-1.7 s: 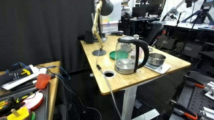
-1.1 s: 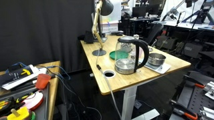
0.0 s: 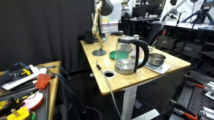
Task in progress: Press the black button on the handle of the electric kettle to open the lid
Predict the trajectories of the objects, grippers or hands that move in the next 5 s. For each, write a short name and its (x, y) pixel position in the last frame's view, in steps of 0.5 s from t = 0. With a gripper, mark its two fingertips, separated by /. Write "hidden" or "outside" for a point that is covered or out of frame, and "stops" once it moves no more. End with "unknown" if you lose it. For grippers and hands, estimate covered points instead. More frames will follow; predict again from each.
black robot gripper: (174, 5)/(173, 5) (174, 5)/(173, 5) (168, 10)/(167, 10) (163, 16)/(162, 15) (162, 16)/(161, 16) (162, 17)/(161, 16) (158, 21)/(157, 21) (154, 30)/(153, 29) (152, 35)/(151, 34) (150, 37)/(149, 36) (149, 37)/(148, 36)

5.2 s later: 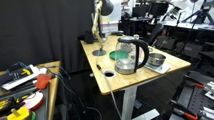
black and silver kettle lid: (127, 39) (127, 39) (127, 39) (127, 39) (127, 39) (130, 35) (133, 29) (133, 29) stops
black robot gripper: (148, 37)/(147, 36) (151, 37)/(150, 36) (153, 37)/(152, 36) (153, 40)/(152, 39) (148, 41)/(147, 40) (147, 41)/(146, 41) (147, 42)/(146, 41) (149, 36)/(148, 36) (151, 31)/(150, 30) (154, 26)/(153, 25) (160, 23)/(159, 22)

